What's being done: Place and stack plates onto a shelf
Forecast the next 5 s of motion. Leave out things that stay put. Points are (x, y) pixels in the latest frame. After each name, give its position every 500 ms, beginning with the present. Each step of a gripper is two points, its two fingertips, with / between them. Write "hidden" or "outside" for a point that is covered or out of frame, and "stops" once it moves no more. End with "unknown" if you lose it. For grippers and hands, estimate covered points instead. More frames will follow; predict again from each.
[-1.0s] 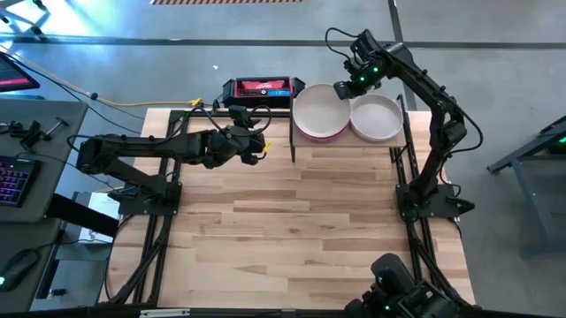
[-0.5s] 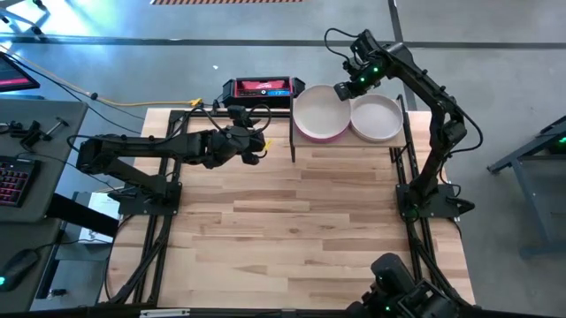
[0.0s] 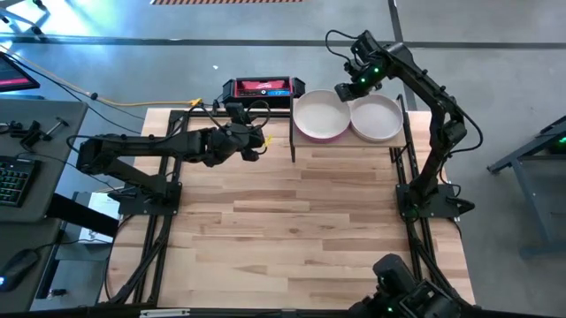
robot's left gripper: (258, 116)/(260, 124) (251, 118)/(254, 126) (235, 138)/(239, 144) (217, 139)/(222, 145) (213, 152)/(216, 158) (219, 164)/(221, 170) (225, 169)/(226, 176) (225, 169)/(225, 176) (224, 169)/(225, 176) (222, 169)/(223, 177) (223, 178)/(222, 186)
robot's right gripper: (342, 101)/(346, 100) (349, 103)/(354, 101) (344, 94)/(348, 90) (347, 122)/(349, 118) (339, 145)/(340, 141) (337, 156)/(336, 150) (335, 169)/(334, 164) (333, 180)/(333, 174) (341, 182)/(341, 176) stops

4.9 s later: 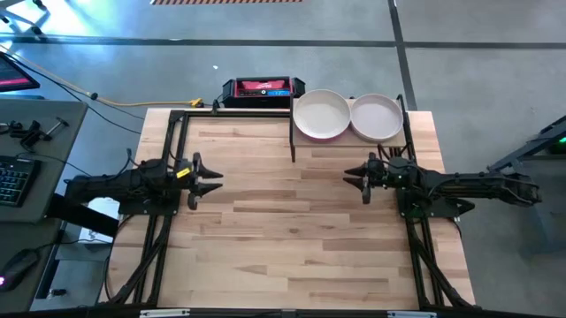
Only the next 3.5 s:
robot's right gripper: (343, 178)/(344, 172) (343, 179)/(344, 174) (349, 179)/(349, 173) (354, 178)/(354, 172) stops

